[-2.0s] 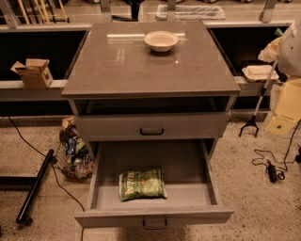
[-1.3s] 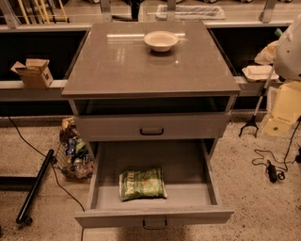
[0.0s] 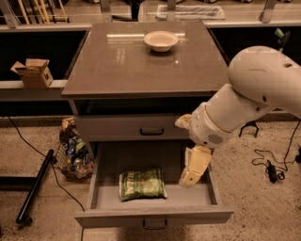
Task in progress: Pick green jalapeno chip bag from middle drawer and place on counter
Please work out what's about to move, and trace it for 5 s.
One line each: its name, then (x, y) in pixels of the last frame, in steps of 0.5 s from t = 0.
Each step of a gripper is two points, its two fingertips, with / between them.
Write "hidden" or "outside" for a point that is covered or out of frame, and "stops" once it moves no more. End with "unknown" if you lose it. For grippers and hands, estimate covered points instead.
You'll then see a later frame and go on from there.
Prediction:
robot gripper: (183, 185)/(175, 123) (179, 183)/(176, 129) (173, 181)/(175, 135) (172, 183)/(174, 137) (169, 187)/(170, 145) (166, 193)/(166, 152) (164, 195)/(163, 156) (162, 196)/(158, 157) (159, 198)/(153, 161) (158, 199)/(153, 163) (157, 196)/(152, 169)

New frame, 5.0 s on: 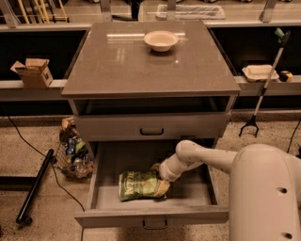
green jalapeno chip bag: (142, 185) (145, 184) (151, 183) (159, 173) (164, 166) (168, 160) (172, 154) (175, 149) (182, 139) (192, 116) (198, 102)
robot gripper: (157, 196)/(152, 169) (159, 191)/(157, 172) (166, 184)/(165, 173) (175, 176)/(174, 165) (181, 169)/(180, 159) (185, 163)/(184, 153) (190, 157)/(188, 146) (193, 153)/(191, 141) (201, 143)/(199, 131) (215, 120)/(212, 107) (221, 105)/(218, 91)

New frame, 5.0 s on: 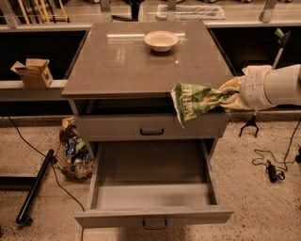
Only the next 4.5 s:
green jalapeno chip bag: (198, 102) (185, 83) (172, 64) (162, 52) (159, 51) (156, 51) (159, 53) (165, 53) (170, 53) (170, 54)
robot gripper: (221, 105)/(218, 91) (208, 87)/(206, 74) (195, 70)/(194, 56) (184, 58)/(184, 44) (179, 58)/(179, 45) (173, 57)/(174, 46) (174, 59)/(175, 49) (177, 62)/(178, 52) (180, 65)/(182, 55) (184, 65)/(189, 50)

